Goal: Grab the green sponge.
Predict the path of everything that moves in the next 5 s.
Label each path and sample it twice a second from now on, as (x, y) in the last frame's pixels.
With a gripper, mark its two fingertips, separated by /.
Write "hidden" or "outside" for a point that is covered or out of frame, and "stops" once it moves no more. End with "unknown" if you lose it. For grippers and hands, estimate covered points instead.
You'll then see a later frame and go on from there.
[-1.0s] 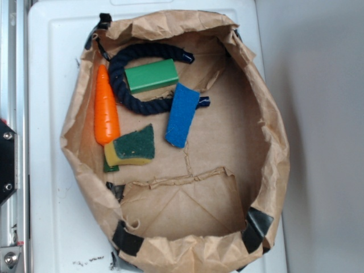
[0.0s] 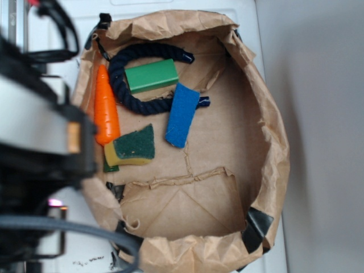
green and yellow sponge: (131, 147) hidden hidden (131, 147) (131, 147) (131, 147) (128, 149) hidden (114, 156) (109, 151) (156, 148)
blue sponge: (182, 115) (182, 115) (182, 115) hidden (182, 115) (182, 116) (182, 118) (180, 127) stops
orange toy carrot: (106, 115) hidden hidden (106, 115) (106, 115) (106, 115) (102, 111) (97, 110) (93, 111) (96, 112) (106, 116)
black robot gripper: (37, 108)/(37, 173) (80, 100)/(80, 168) (122, 91)/(122, 162) (156, 90)/(154, 156) (142, 82)/(139, 142) (151, 91)/(147, 144) (146, 103)/(139, 154) (140, 115)/(130, 160) (133, 118)/(129, 159) (137, 97)/(128, 145) (144, 96)/(128, 145)

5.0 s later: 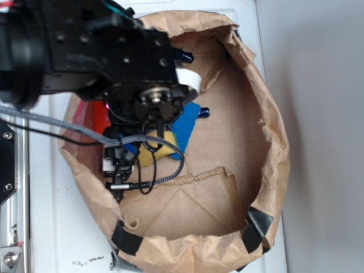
green and yellow sponge: (156, 148) (156, 148) (156, 148) (156, 148) (156, 148) hidden hidden hidden (167, 148) (170, 155) (173, 161)
blue sponge: (183, 127) (183, 127) (183, 127) (183, 127) (183, 127) (182, 127) (183, 128) (186, 129) (191, 132) (190, 130) (189, 128)
black robot gripper: (144, 96)/(128, 145) (146, 96)/(129, 146) (144, 92)/(129, 145) (138, 91)/(128, 147) (128, 97)/(124, 154) (140, 112)/(140, 167) (153, 120)/(154, 172) (156, 126)/(158, 171) (157, 134)/(162, 163) (160, 139)/(164, 169) (162, 143)/(167, 175)

